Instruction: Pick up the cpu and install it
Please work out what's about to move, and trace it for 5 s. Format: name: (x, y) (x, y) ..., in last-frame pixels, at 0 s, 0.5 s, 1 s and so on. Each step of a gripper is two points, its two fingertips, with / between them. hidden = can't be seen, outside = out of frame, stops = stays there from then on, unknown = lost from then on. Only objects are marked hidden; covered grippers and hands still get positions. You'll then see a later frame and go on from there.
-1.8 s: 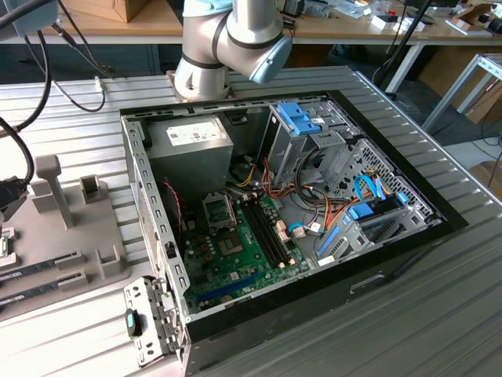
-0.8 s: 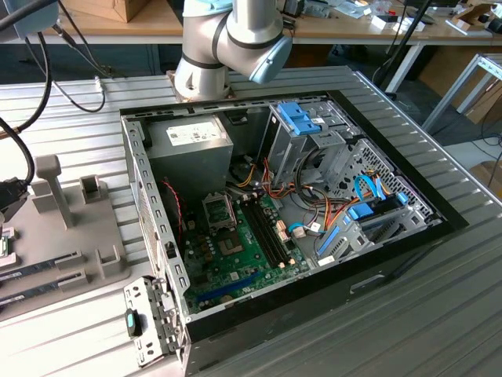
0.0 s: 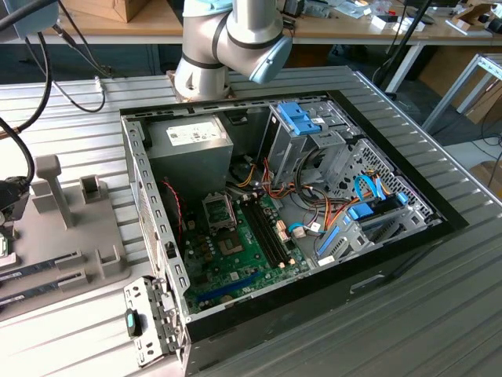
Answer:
gripper: (4, 235)/outside (15, 232)/outside (16, 231)/outside (16, 232)/outside (17, 232)/outside (17, 233)/outside stops

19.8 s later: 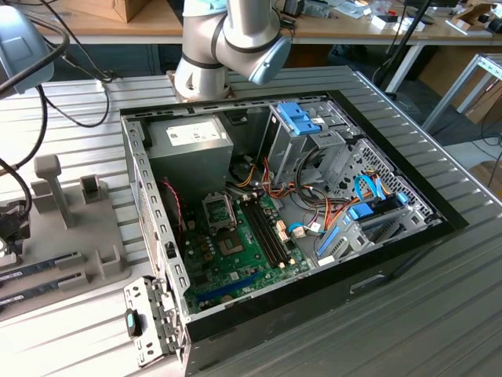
gripper: (15, 250)/outside (16, 252)/outside (15, 249)/outside (9, 243)/outside (9, 246)/outside (10, 248)/outside (11, 248)/outside (10, 249)/outside (6, 250)/outside stops

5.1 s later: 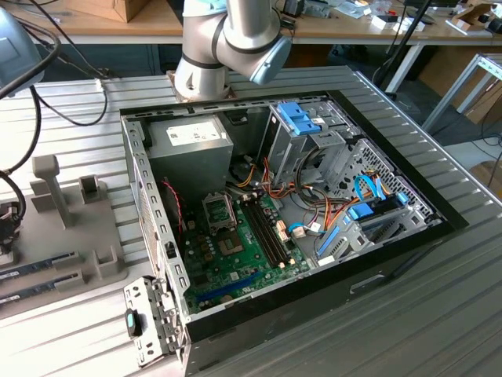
gripper: (4, 246)/outside (2, 243)/outside (2, 245)/outside (2, 258)/outside outside outside outside outside outside outside outside

